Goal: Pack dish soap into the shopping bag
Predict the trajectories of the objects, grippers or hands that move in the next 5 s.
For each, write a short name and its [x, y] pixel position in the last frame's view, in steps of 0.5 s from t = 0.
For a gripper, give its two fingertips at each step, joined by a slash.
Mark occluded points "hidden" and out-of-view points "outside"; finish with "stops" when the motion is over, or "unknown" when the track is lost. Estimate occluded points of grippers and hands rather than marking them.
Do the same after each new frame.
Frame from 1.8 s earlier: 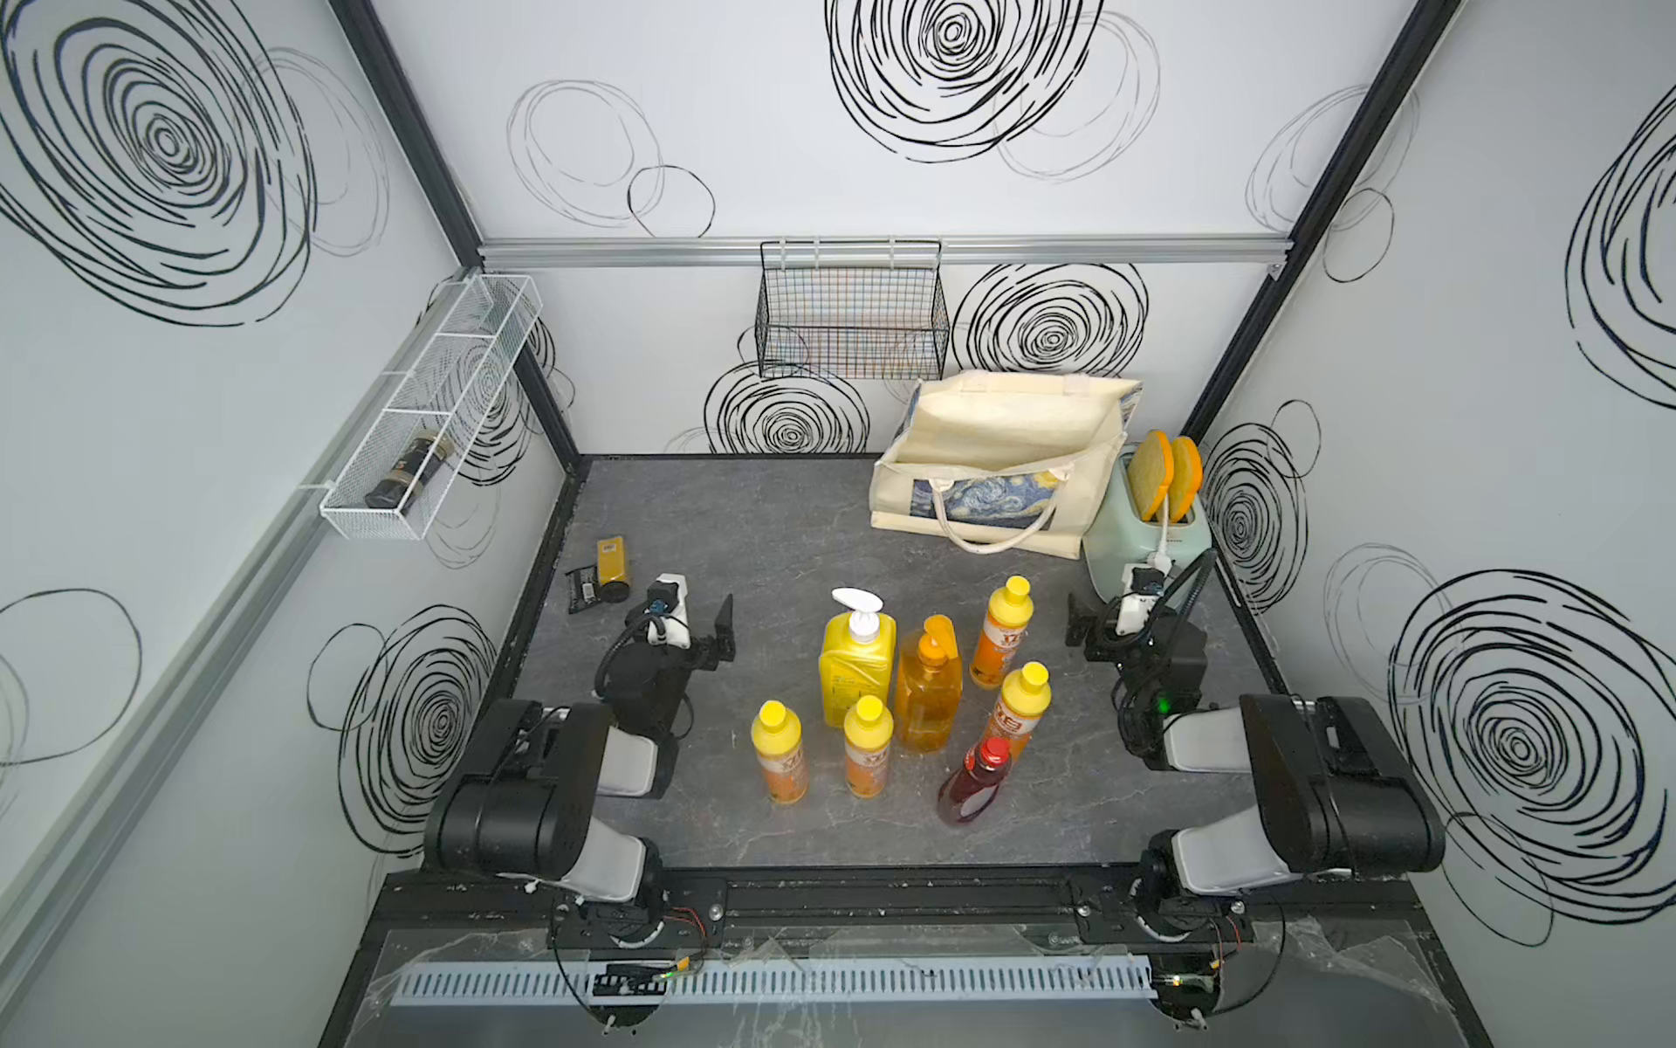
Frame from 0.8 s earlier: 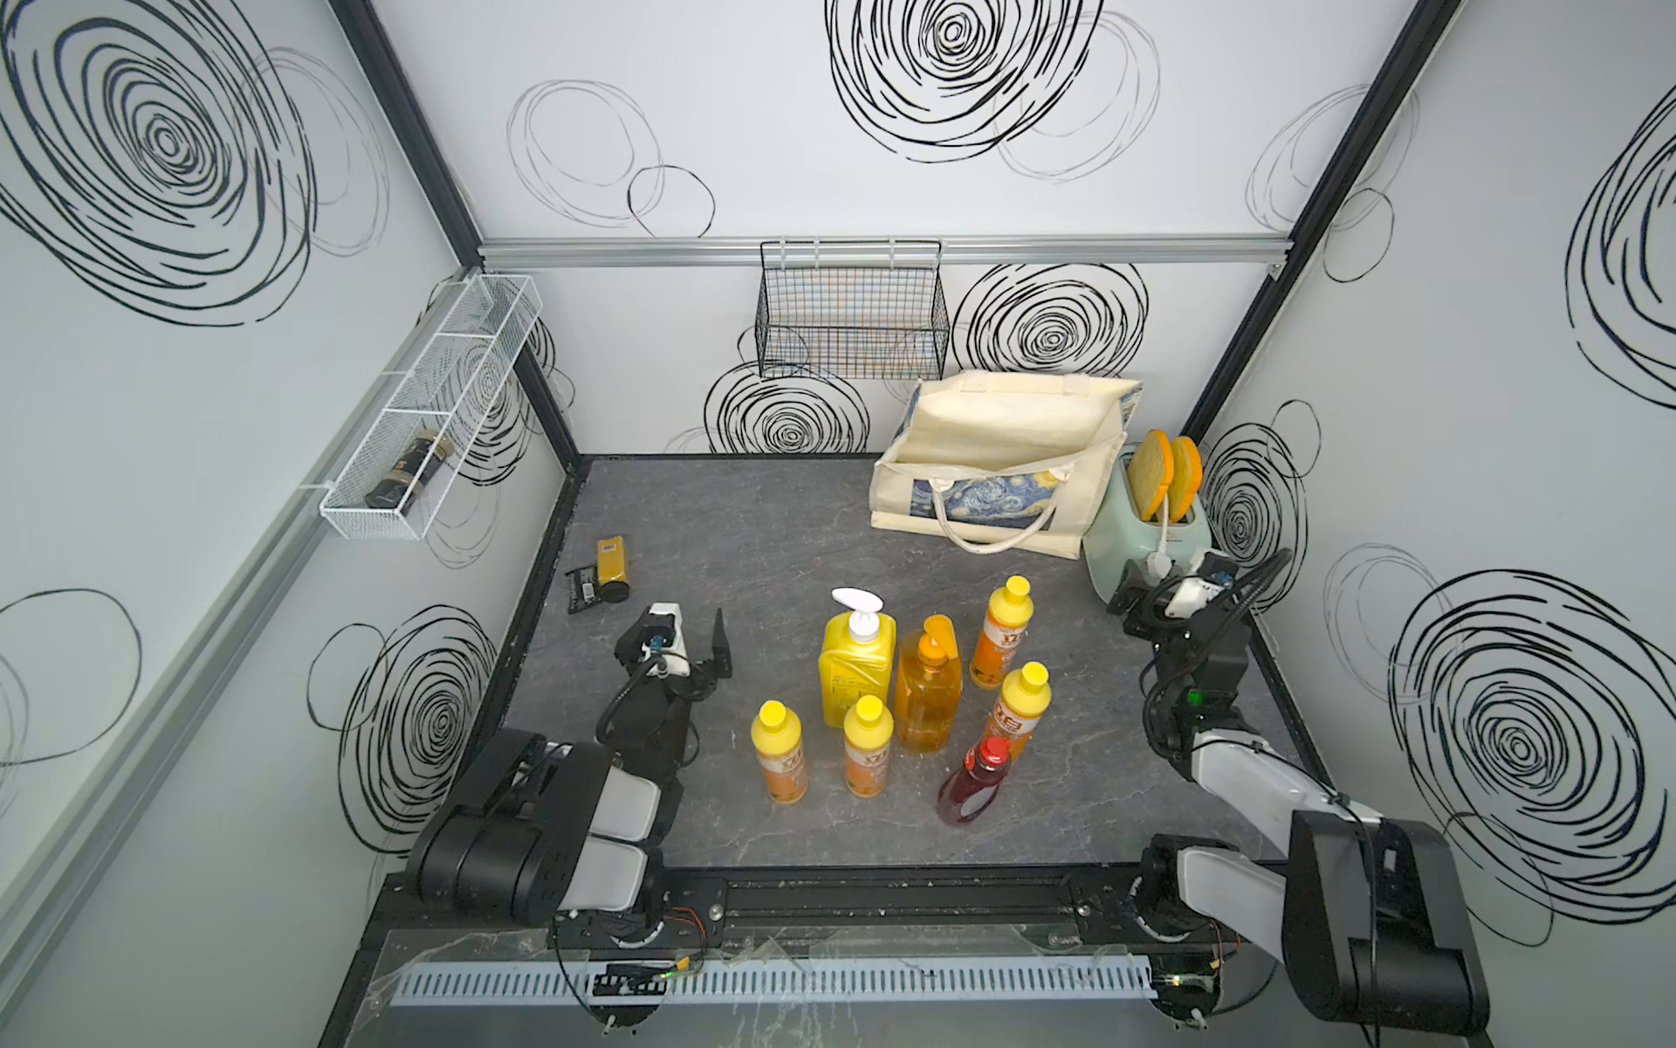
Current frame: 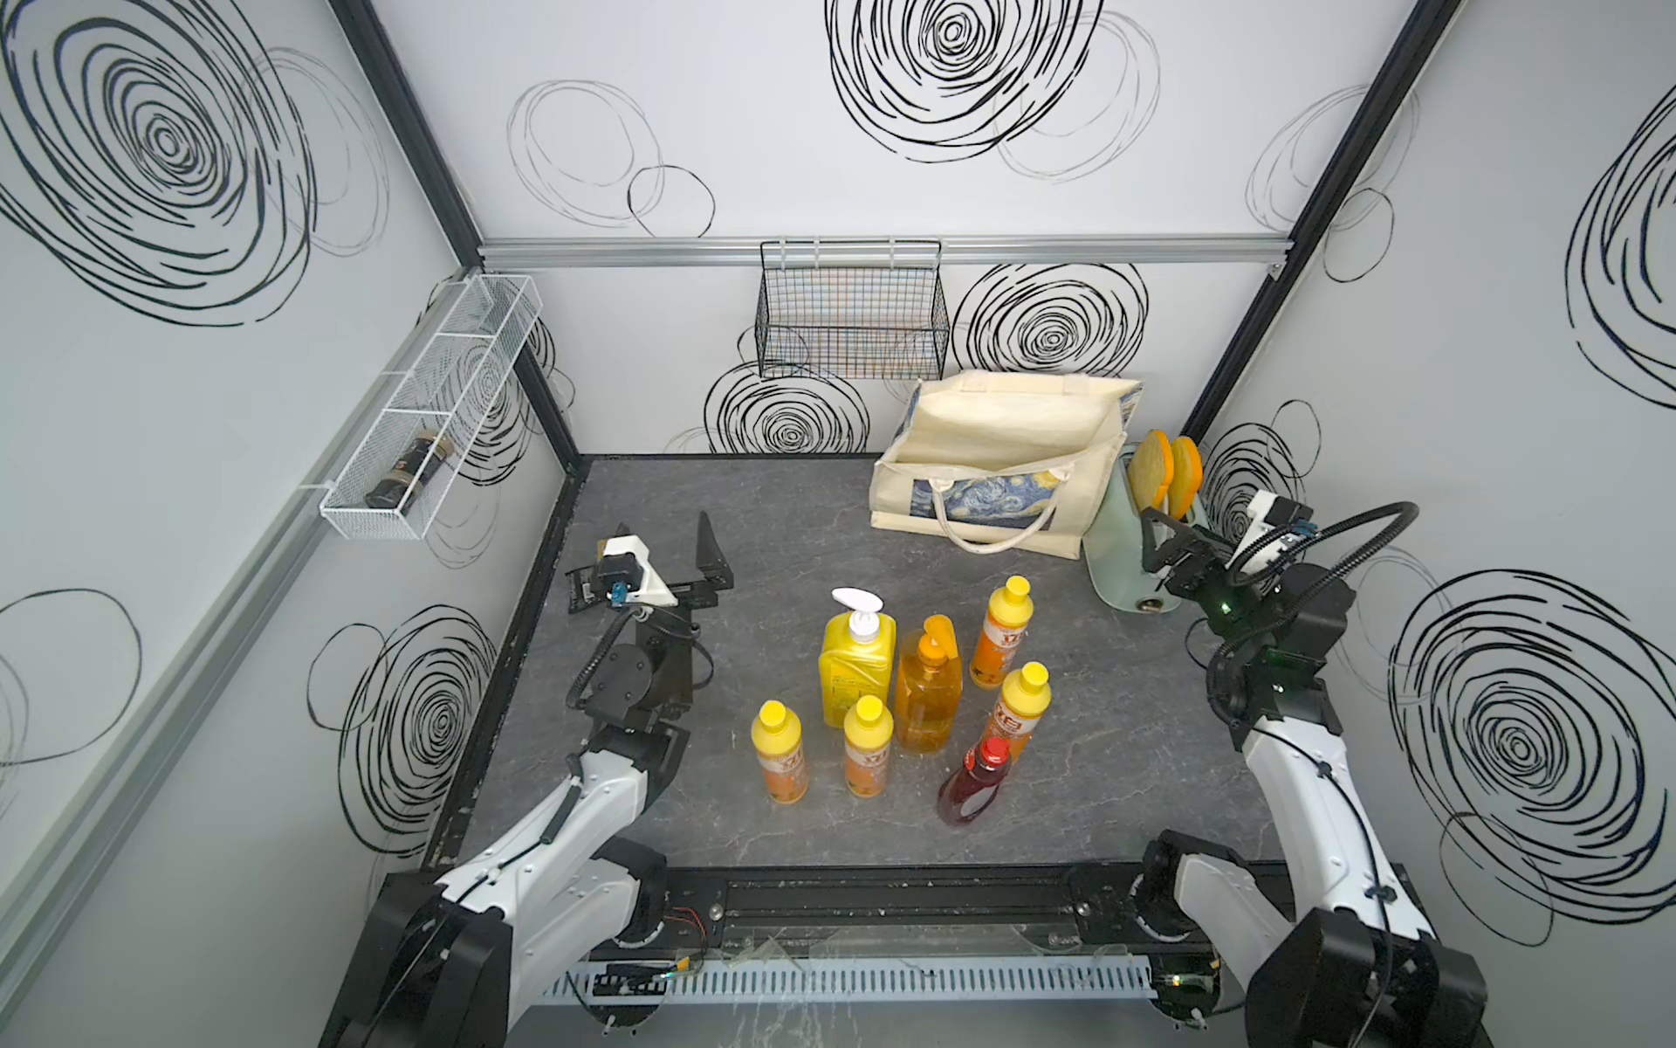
cream canvas shopping bag: [1000, 464] [1000, 464] [1000, 464] [999, 464] [978, 471] [942, 484] [910, 495] [901, 497] stops
left gripper: [605, 537]/[704, 511] [733, 426]/[803, 425] [855, 387]/[893, 403] [910, 409]/[923, 429] [890, 430]/[892, 448] [849, 451]/[850, 468] [814, 468]/[814, 484] [808, 464]/[808, 478] [798, 462]/[798, 476] [790, 472]/[790, 486] [798, 488]/[798, 501]
right gripper: [1144, 508]/[1205, 511] [1110, 435]/[1147, 441] [1086, 413]/[1108, 423] [1076, 426]/[1090, 438] [1057, 426]/[1067, 439] [1025, 425]/[1036, 437] [997, 426]/[1008, 437] [994, 439]/[1003, 450] [993, 452]/[1002, 463] [1000, 447]/[1010, 458] [1005, 427]/[1013, 437]

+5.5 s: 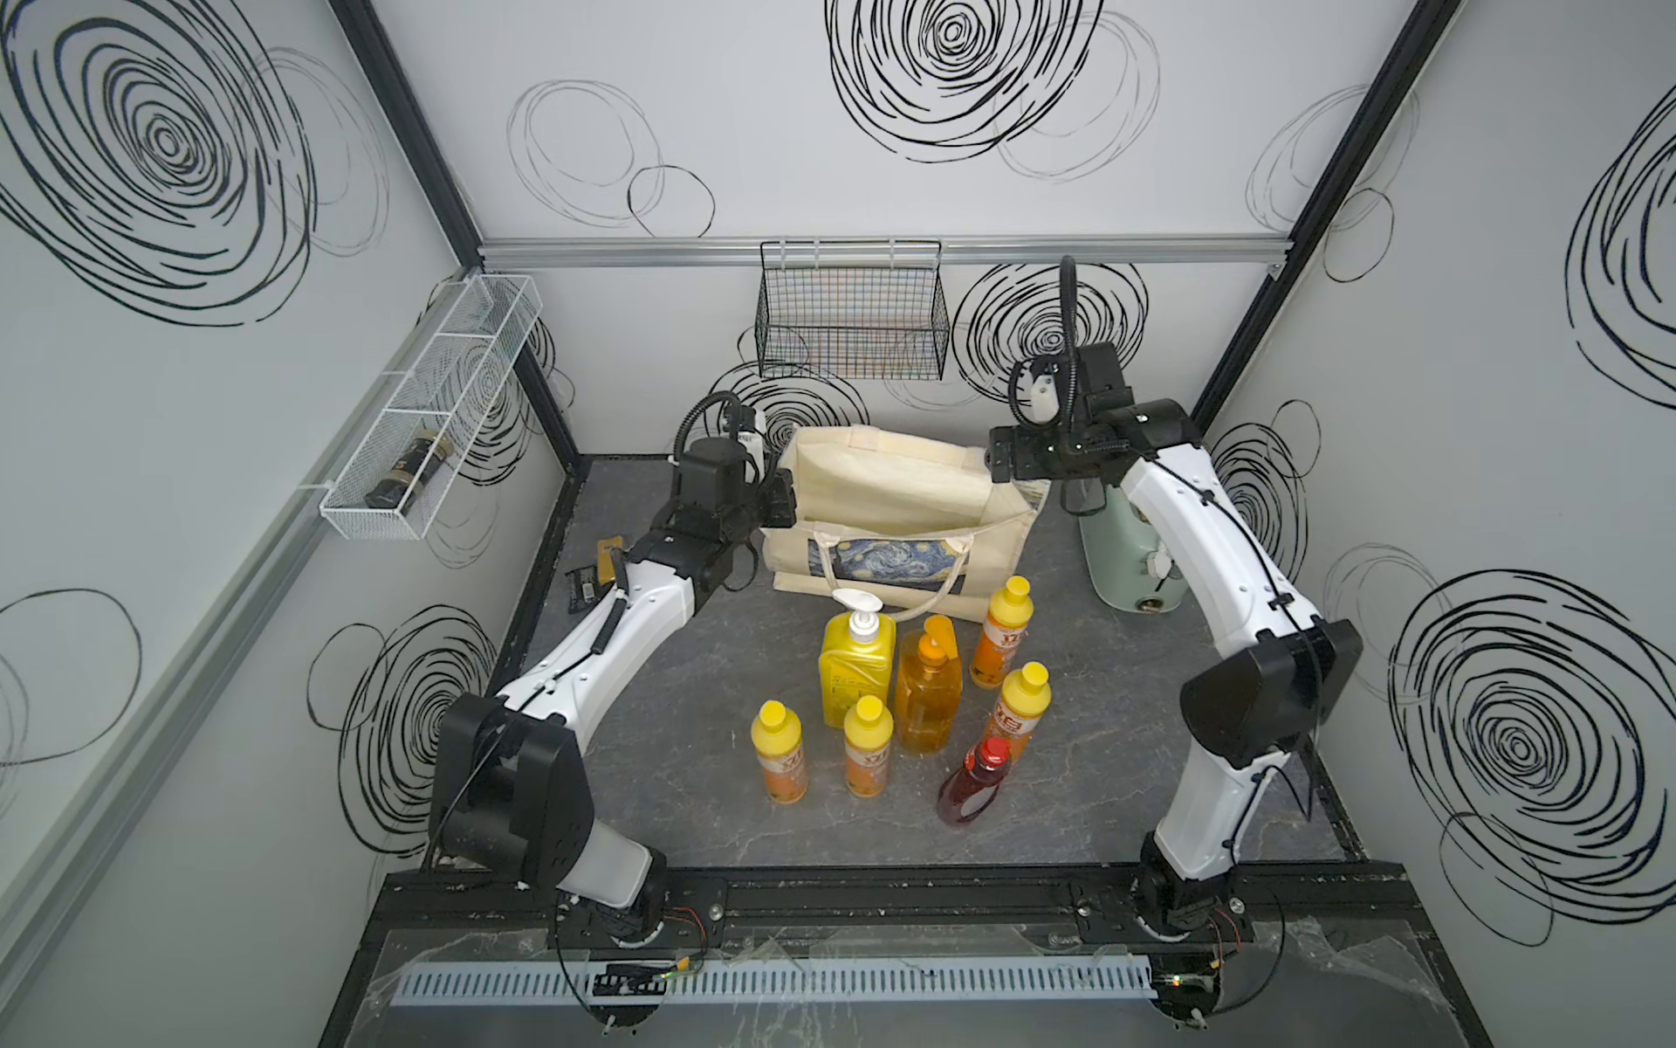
left gripper: [793, 490]/[793, 503] [793, 490]/[793, 503] [793, 490]/[793, 503] [799, 456]/[799, 469] [783, 456]/[780, 469] [779, 456]/[779, 469] [798, 451]/[798, 464] [810, 459]/[810, 472] [816, 471]/[816, 484] stops
right gripper: [987, 451]/[995, 461] [978, 447]/[986, 457] [969, 443]/[977, 453] [979, 456]/[987, 466] [974, 466]/[985, 479] [1008, 464]/[1016, 476] [1021, 472]/[1029, 482] [1020, 477]/[1028, 487] [1022, 472]/[1031, 483] [1003, 467]/[1023, 487] [916, 528]/[950, 554]

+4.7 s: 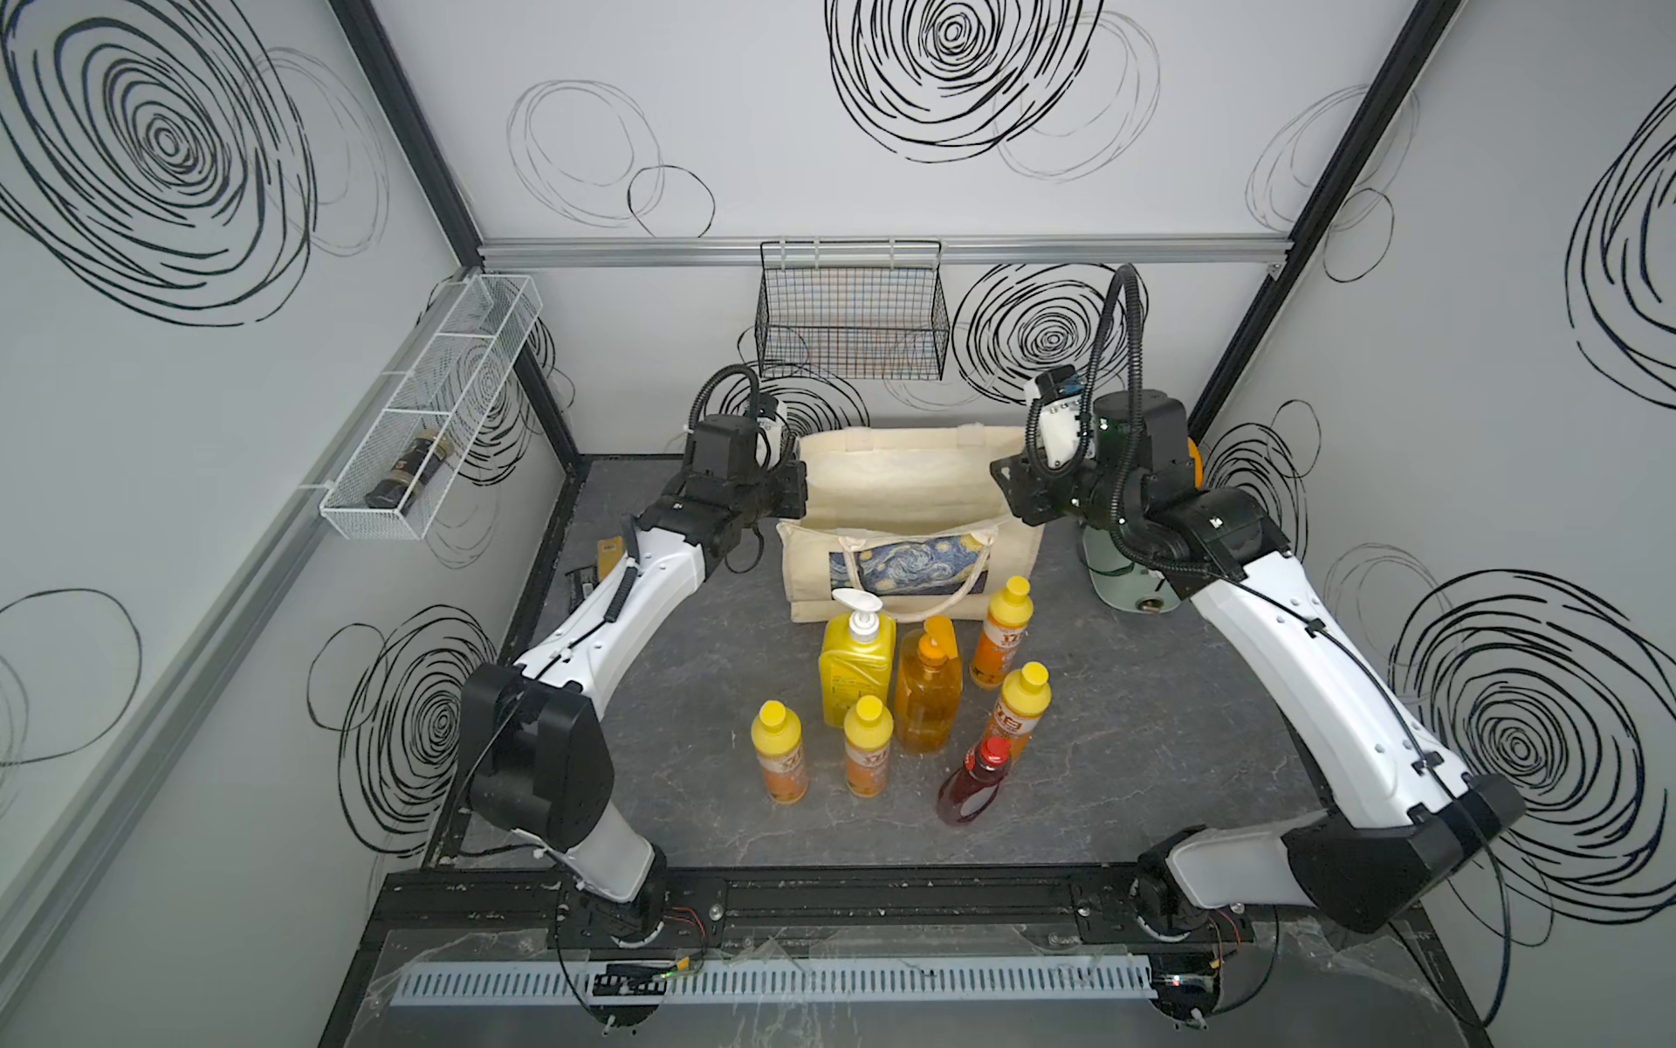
yellow dish soap pump bottle: [856, 665] [856, 665] [856, 665] [854, 665] [854, 665] [856, 661] [854, 624] [877, 552] [943, 474] [925, 458] [908, 481]
right gripper: [990, 466]/[1016, 493] [867, 569]/[906, 595] [852, 614]/[884, 630] [846, 629]/[877, 634] [846, 628]/[875, 633] [846, 625]/[875, 628] [844, 581]/[873, 584] [868, 501]/[897, 494] [942, 403]/[973, 403] [925, 391]/[954, 387] [905, 426]/[933, 419]

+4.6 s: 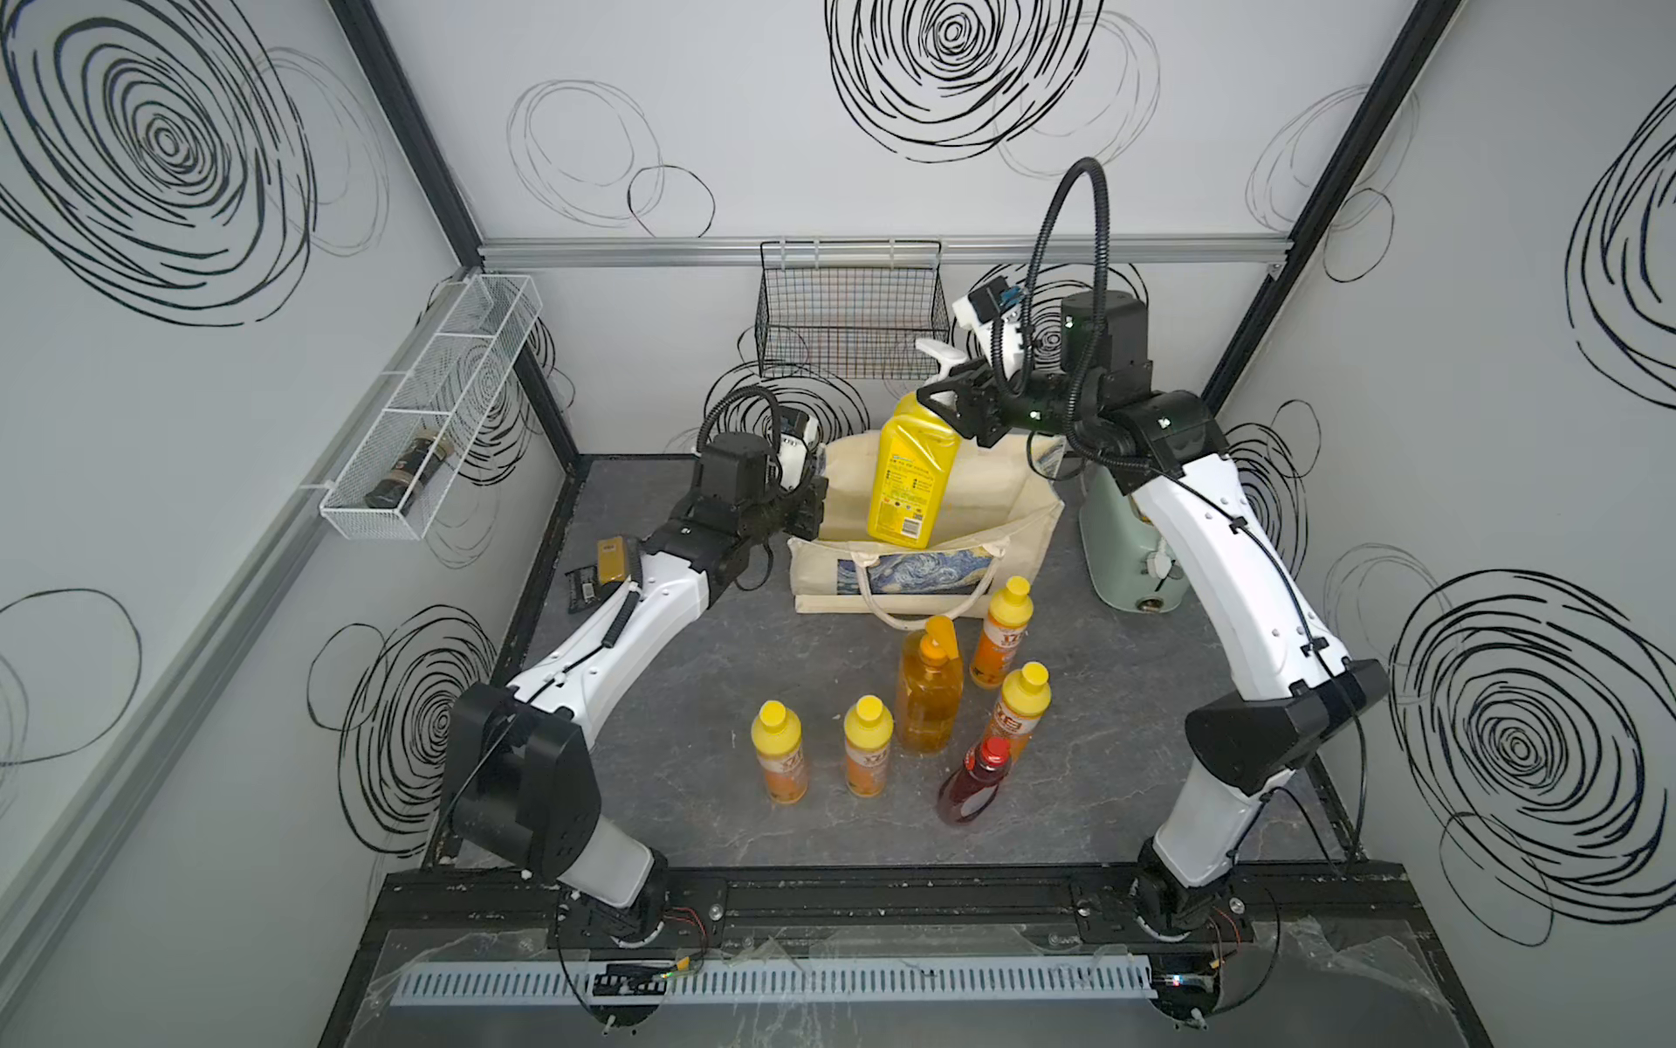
yellow dish soap pump bottle: [917, 458] [905, 487] [894, 515] [884, 540] [883, 548] [883, 546] [877, 541] [862, 537] stops
right gripper: [917, 393]/[945, 388] [903, 434]/[930, 427] [888, 475]/[915, 466] [879, 494]/[910, 475] [929, 457]/[962, 433] [1012, 472]/[1024, 484] [1015, 469]/[1023, 479] [993, 451]/[1002, 462] [1004, 489]/[1015, 502] [979, 516]/[1007, 531] [920, 616]/[962, 623]

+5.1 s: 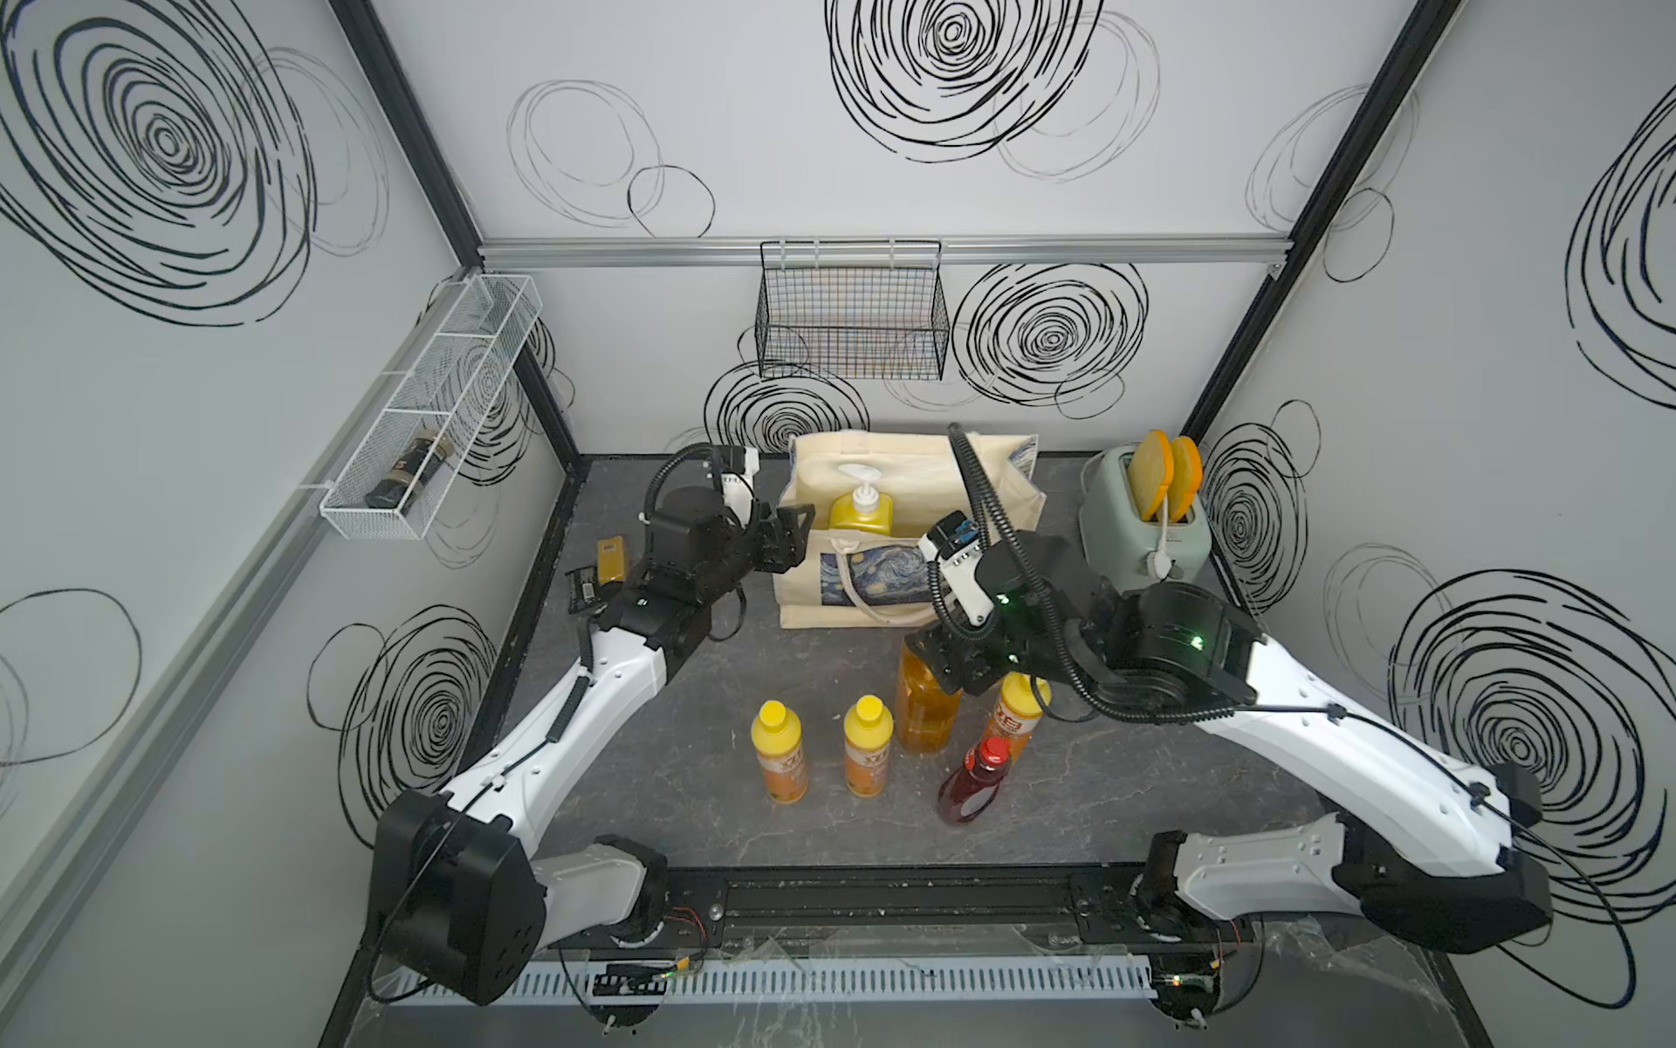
orange dish soap pump bottle: [930, 689] [930, 689] [930, 689] [932, 688] [941, 682] [928, 579] [962, 484] [1013, 448] [1003, 483] [992, 518] [983, 533]
right gripper: [906, 639]/[951, 645] [913, 650]/[952, 651] [918, 653]/[952, 654] [921, 649]/[952, 651] [929, 643]/[960, 643] [933, 540]/[964, 538] [974, 436]/[1005, 440] [1021, 396]/[1050, 403] [1004, 438]/[1033, 444] [986, 481]/[1015, 484] [976, 498]/[1004, 500]

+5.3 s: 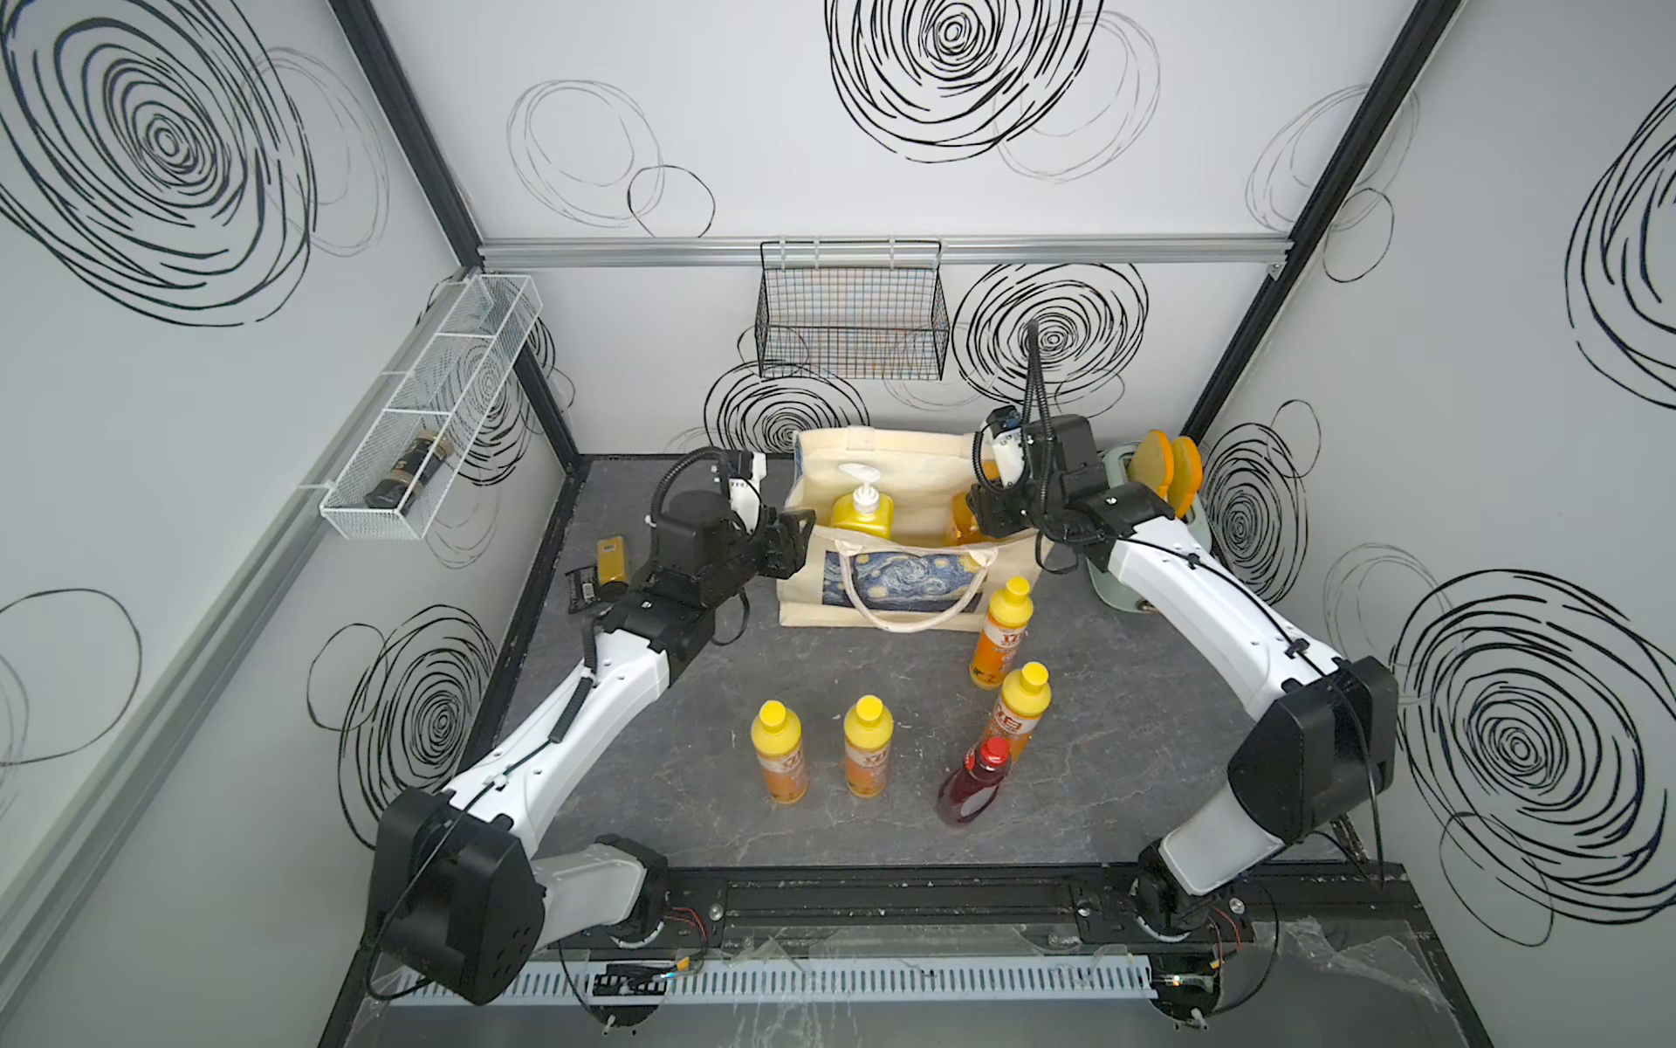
left gripper: [814, 519]/[812, 532] [806, 505]/[805, 519] [798, 491]/[798, 506] [792, 484]/[792, 500] [782, 504]/[782, 519] [782, 515]/[780, 530] [802, 527]/[799, 542] [809, 536]/[806, 549] stops
right gripper: [972, 498]/[1000, 500] [988, 488]/[1011, 494] [1004, 478]/[1023, 488] [1019, 475]/[1031, 486] [1013, 479]/[1021, 489] [1015, 477]/[1023, 488] [1022, 468]/[1039, 483] [1005, 527]/[1038, 545] [1002, 593]/[1039, 607] stops

